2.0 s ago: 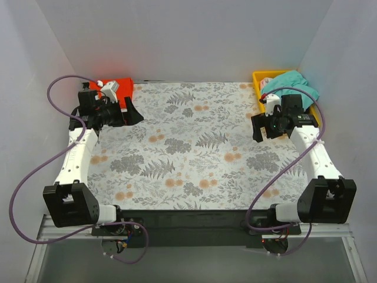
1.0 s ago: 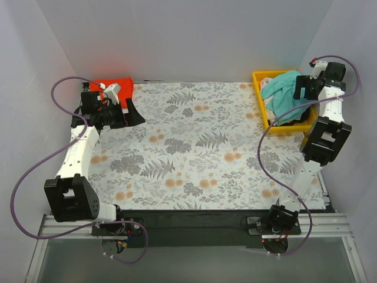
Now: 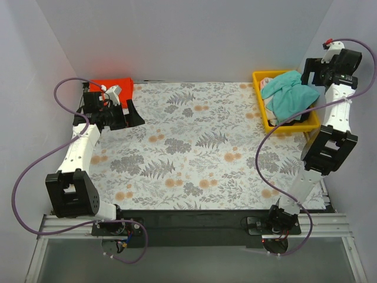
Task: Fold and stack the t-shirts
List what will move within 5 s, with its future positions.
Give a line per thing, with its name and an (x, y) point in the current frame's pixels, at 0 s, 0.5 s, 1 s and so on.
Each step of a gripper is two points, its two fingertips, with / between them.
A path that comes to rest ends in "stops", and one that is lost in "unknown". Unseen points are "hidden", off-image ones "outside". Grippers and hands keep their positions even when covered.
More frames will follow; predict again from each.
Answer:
teal t-shirt: (289, 96) (287, 96) (266, 97) (242, 98) (217, 99) (197, 151) (196, 152) (196, 152) (196, 152) (200, 159) (204, 166)
robot's left gripper: (129, 125)/(145, 122) (129, 124)/(145, 120) (129, 124)/(145, 120) (131, 123)/(146, 119) (127, 114)/(141, 110) (131, 123)/(145, 124) (144, 152)/(152, 153) (144, 156)/(153, 156) (147, 151)/(157, 151) (154, 164)/(160, 166) (134, 139)/(135, 140)
robot's right gripper: (303, 78)/(323, 78) (294, 100)/(312, 101) (302, 95)/(302, 95) (299, 57)/(299, 57) (242, 41)/(242, 41) (247, 110)/(262, 104) (222, 151)/(226, 145) (208, 162)/(213, 154) (213, 143)/(213, 143) (244, 124)/(244, 124) (261, 141)/(261, 141)

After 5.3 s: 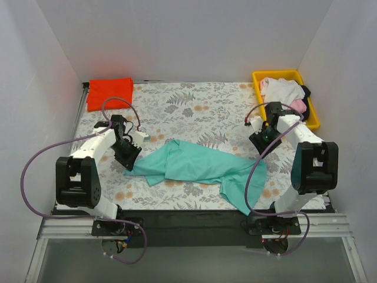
robot's left gripper: (130, 168)/(132, 170) (126, 149)/(135, 154) (123, 152)/(132, 150) (123, 152)/(132, 151) (122, 157)/(131, 158) (128, 170)/(138, 173) (127, 167)/(137, 171) (125, 166)/(136, 170) (125, 166)/(136, 170) (121, 160)/(133, 164) (132, 171)/(135, 172)
robot's right gripper: (262, 157)/(269, 152) (200, 146)/(201, 141) (168, 183)/(168, 176) (169, 176)/(169, 176) (175, 151)/(175, 151) (208, 158)/(208, 158) (203, 157)/(208, 154) (207, 160)/(212, 157) (205, 161)/(214, 157) (210, 157)/(210, 157) (214, 144)/(214, 144)

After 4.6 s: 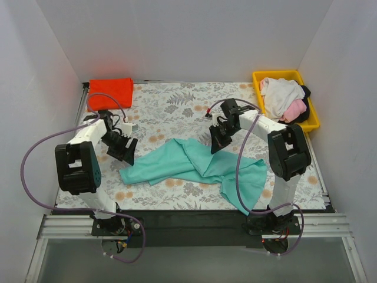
teal t-shirt: (206, 169) (205, 167) (207, 165) (221, 167) (221, 170) (225, 172) (223, 166) (226, 170) (229, 174) stops
robot's left gripper: (123, 161)/(134, 164) (132, 166)/(134, 166) (123, 149)/(134, 156) (136, 174)/(141, 178) (139, 149)/(147, 156) (150, 145)/(159, 149) (153, 140)/(154, 141) (149, 161)/(154, 175) (153, 169)/(156, 180) (155, 177)/(156, 183) (154, 171)/(155, 172)
robot's right gripper: (212, 153)/(212, 153) (219, 142)/(219, 142) (229, 136)/(229, 136) (244, 138)/(244, 138) (252, 163)/(252, 163) (256, 174)/(256, 174) (261, 140)/(261, 140) (265, 156)/(265, 156) (264, 157)/(264, 157) (263, 158)/(263, 158) (262, 151)/(262, 151)

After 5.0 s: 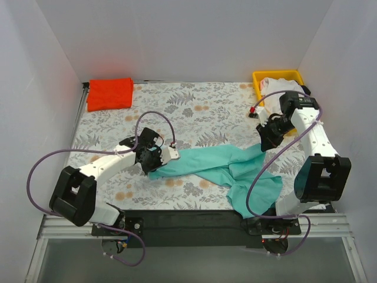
teal t-shirt: (229, 173) (213, 133) (232, 98) (217, 125) (216, 93) (214, 61) (196, 112) (198, 136) (199, 138) (199, 136) (198, 135)
robot's left gripper: (154, 170)/(155, 171) (136, 94)/(137, 95) (107, 82)/(109, 83) (86, 75)/(89, 76) (125, 56)/(126, 57) (121, 48)/(123, 49) (137, 142)/(138, 143) (138, 165)/(138, 166) (138, 171)/(138, 172) (138, 161)/(139, 162) (138, 155)/(138, 156)
robot's right gripper: (262, 150)/(262, 150) (274, 74)/(274, 74) (322, 65)/(322, 65) (346, 53)/(346, 53) (298, 25)/(298, 25) (296, 33)/(296, 33) (259, 133)/(259, 133) (259, 159)/(259, 159) (258, 154)/(258, 154) (252, 145)/(252, 145) (251, 137)/(251, 137)

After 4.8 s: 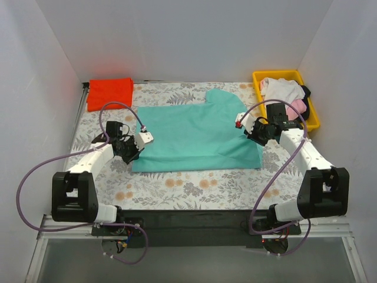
teal t-shirt: (199, 135) (198, 134) (197, 133) (197, 132) (197, 131) (197, 131) (197, 131) (197, 131) (197, 137) (198, 142) (198, 148)
robot's left gripper: (138, 157)/(138, 158) (137, 154)/(138, 155) (136, 153)/(137, 154) (135, 154)/(136, 155) (135, 152)/(136, 153) (130, 145)/(136, 151) (127, 152)/(134, 161) (131, 161)/(136, 172) (132, 166)/(133, 167) (129, 169)/(130, 170) (127, 177)/(128, 184)
robot's right gripper: (252, 139)/(252, 139) (248, 135)/(248, 135) (246, 135)/(246, 135) (245, 133)/(245, 133) (245, 132)/(245, 132) (244, 132)/(248, 124) (251, 146)/(257, 140) (253, 163)/(258, 160) (256, 163)/(257, 163) (260, 167)/(260, 167) (260, 174)/(268, 168)

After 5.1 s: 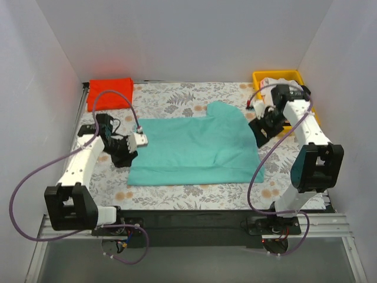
robot's left gripper: (129, 159)/(131, 166) (140, 114)/(148, 118) (140, 114)/(149, 116) (138, 114)/(147, 116) (139, 114)/(147, 116) (144, 118)/(148, 120) (144, 112)/(148, 114) (142, 116)/(146, 118) (143, 119)/(144, 119) (144, 123)/(145, 123) (141, 124)/(141, 125)
robot's right gripper: (258, 148)/(267, 140) (240, 100)/(248, 95) (232, 103)/(239, 99) (228, 107)/(233, 103) (229, 108)/(229, 108) (229, 108)/(229, 108) (229, 109)/(229, 109) (230, 109)/(230, 109) (230, 109)/(230, 109) (232, 105)/(232, 105) (236, 112)/(236, 112)

